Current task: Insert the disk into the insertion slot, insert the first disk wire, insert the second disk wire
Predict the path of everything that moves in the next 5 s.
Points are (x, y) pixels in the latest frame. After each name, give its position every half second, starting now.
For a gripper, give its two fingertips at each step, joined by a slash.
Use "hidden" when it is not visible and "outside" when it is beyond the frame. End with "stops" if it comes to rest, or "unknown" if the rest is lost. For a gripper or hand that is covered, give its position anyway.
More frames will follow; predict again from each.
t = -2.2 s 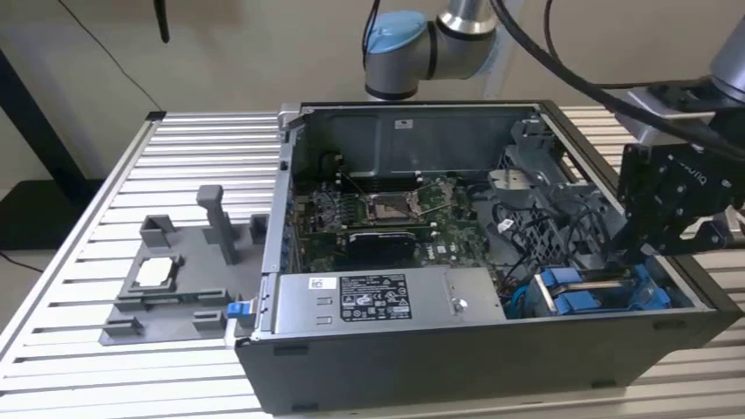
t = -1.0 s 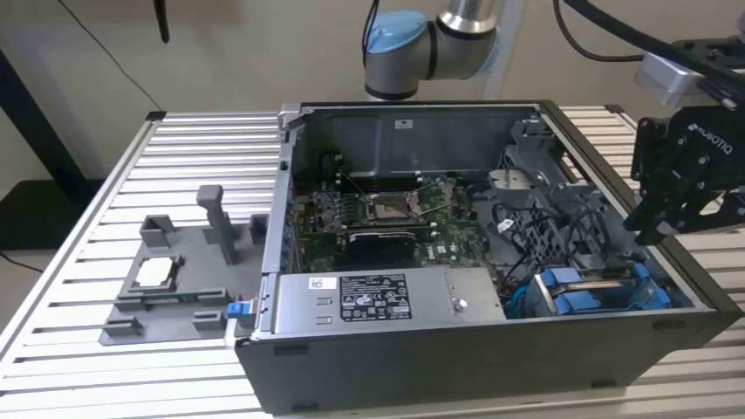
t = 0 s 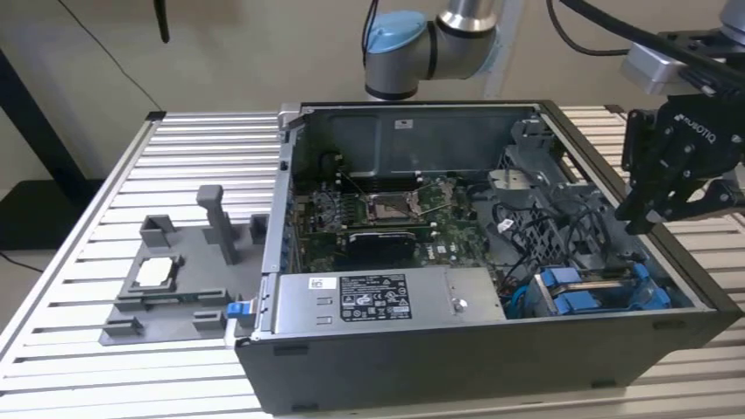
gripper: (624, 220)/(634, 233) (617, 213)/(626, 226) (609, 212)/(617, 224) (597, 211)/(606, 223) (584, 210)/(592, 222) (570, 209)/(578, 221) (559, 207)/(566, 219) (560, 207)/(567, 219) stops

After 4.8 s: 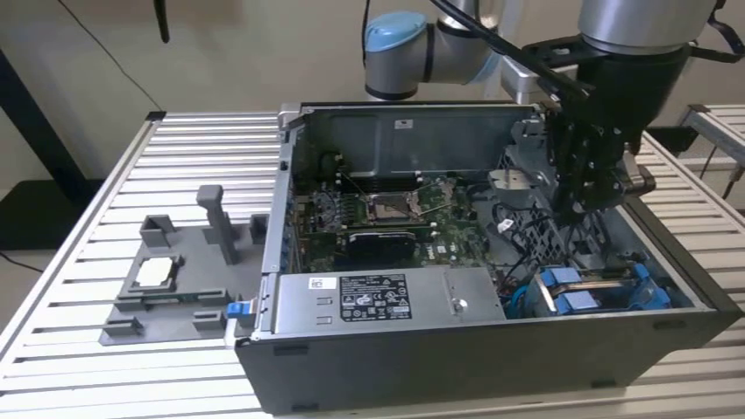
gripper: (562, 211)/(570, 223) (560, 213)/(569, 225) (558, 215)/(567, 226) (557, 215)/(566, 226) (554, 213)/(563, 224) (550, 212)/(559, 223) stops

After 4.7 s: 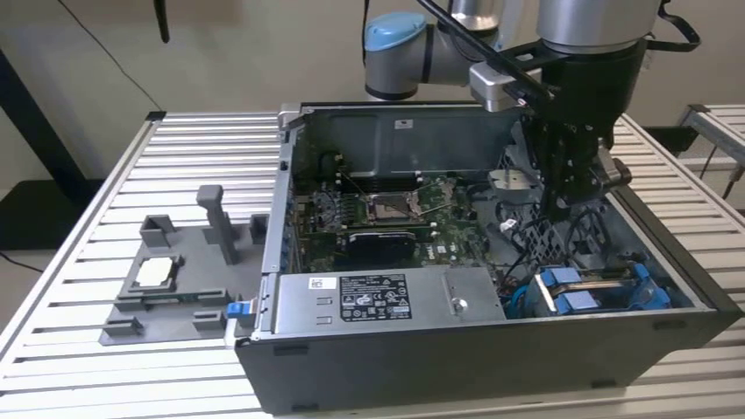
black disk cable: (533, 222) (534, 222) (536, 222) (539, 222) (542, 224) (545, 225) (547, 227) (549, 229) stops
gripper: (552, 213)/(556, 218) (552, 214)/(556, 218) (557, 214)/(561, 218) (564, 217)/(568, 221) (569, 221)/(573, 225) (573, 225)/(576, 230) (576, 230)/(580, 235) (580, 236)/(584, 240) (587, 241)/(591, 245) (591, 244)/(595, 248) (592, 247)/(596, 251)

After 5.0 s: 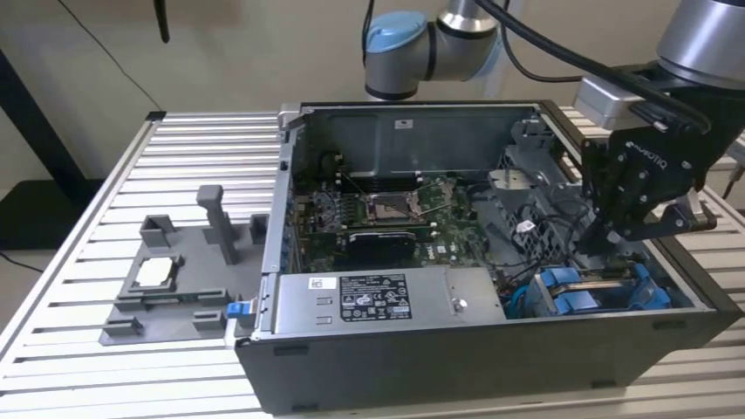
gripper: (592, 247)/(596, 251) (595, 248)/(599, 253) (594, 249)/(598, 254) (599, 251)/(603, 255) (599, 253)/(603, 257) (597, 252)/(600, 257) (597, 254)/(600, 259) (599, 255)/(603, 260) stops

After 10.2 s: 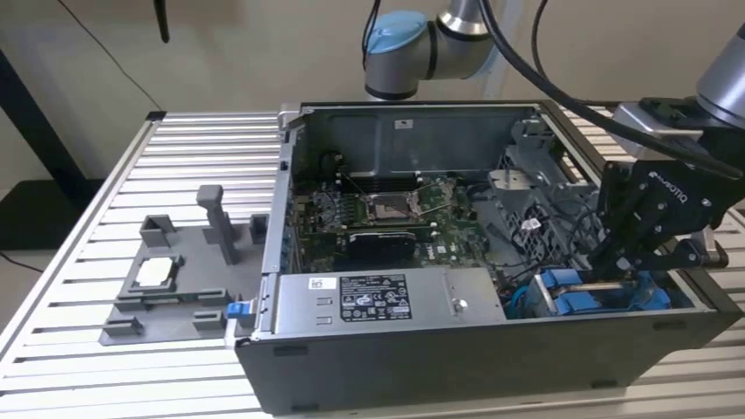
gripper: (597, 265)/(604, 276) (600, 260)/(607, 271) (604, 253)/(612, 264) (610, 242)/(618, 253) (599, 238)/(607, 250) (583, 234)/(590, 245) (569, 226)/(578, 240) (566, 221)/(576, 238) stops

